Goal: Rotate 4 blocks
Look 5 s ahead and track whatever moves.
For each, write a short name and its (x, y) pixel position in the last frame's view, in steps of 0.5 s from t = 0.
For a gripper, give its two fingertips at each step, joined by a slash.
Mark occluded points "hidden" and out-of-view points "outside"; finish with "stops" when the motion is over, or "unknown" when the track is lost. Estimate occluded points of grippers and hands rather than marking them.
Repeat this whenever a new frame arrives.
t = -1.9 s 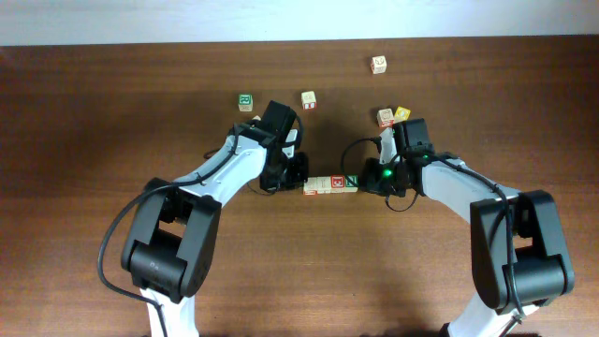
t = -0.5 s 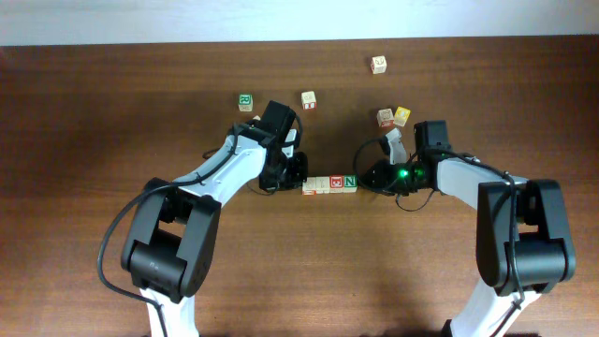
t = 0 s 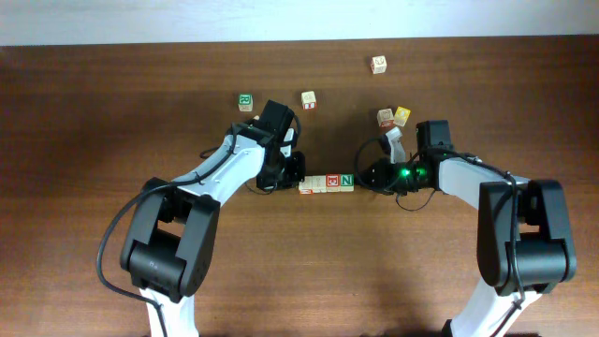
cream block with red base pattern: (305, 185) (304, 185) (295, 185) stops
plain cream wooden block: (319, 183) (317, 183) (306, 182) (302, 180) (300, 180) (299, 181) stops
red letter block: (333, 183) (331, 183) (319, 178) (313, 174) (309, 174) (305, 175) (300, 175) (297, 175) stops
green N block: (347, 183) (345, 183) (333, 175) (325, 169) (319, 168) (312, 168) (304, 168) (299, 168) stops
robot's left gripper: (299, 184)/(299, 184) (299, 184)/(299, 184) (289, 185)/(289, 185) (286, 186)/(286, 186) (285, 186)/(285, 186) (289, 187)/(289, 187) (284, 185)/(284, 185) (276, 181)/(276, 181) (251, 176)/(251, 176) stops
robot's right gripper: (355, 181)/(355, 181) (354, 181)/(354, 181) (340, 171)/(340, 171) (332, 164)/(332, 164) (325, 165)/(325, 165) (309, 167)/(309, 167) (302, 170)/(303, 170) (303, 164)/(303, 164) (297, 165)/(297, 165) stops

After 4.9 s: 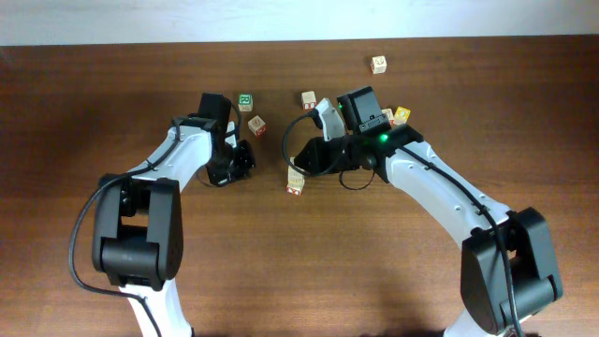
robot's left gripper: (250, 176)/(250, 176) (250, 176)/(250, 176) (247, 171)/(247, 171) (191, 116)/(242, 125) (184, 116)/(239, 129) (184, 115)/(239, 129) (184, 116)/(239, 129) (184, 116)/(239, 129) (184, 116)/(238, 129) (184, 116)/(238, 129) (158, 132)/(217, 145)
robot's right gripper: (296, 163)/(299, 163) (297, 158)/(300, 157) (301, 150)/(305, 150) (359, 115)/(386, 109) (443, 182)/(506, 157) (458, 169)/(527, 158) (432, 173)/(487, 162) (423, 199)/(471, 197) (417, 207)/(464, 203) stops

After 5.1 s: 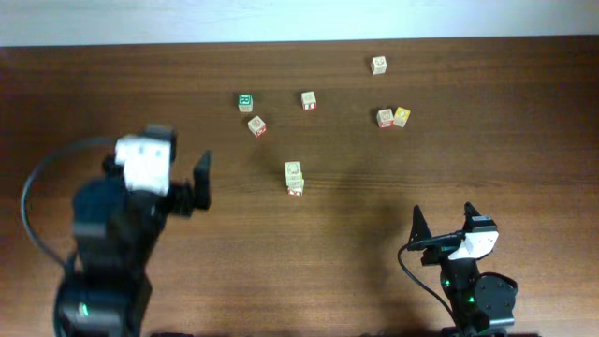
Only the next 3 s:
robot's left gripper: (146, 145)/(205, 155) (146, 195)/(203, 202) (158, 207)/(210, 217) stops

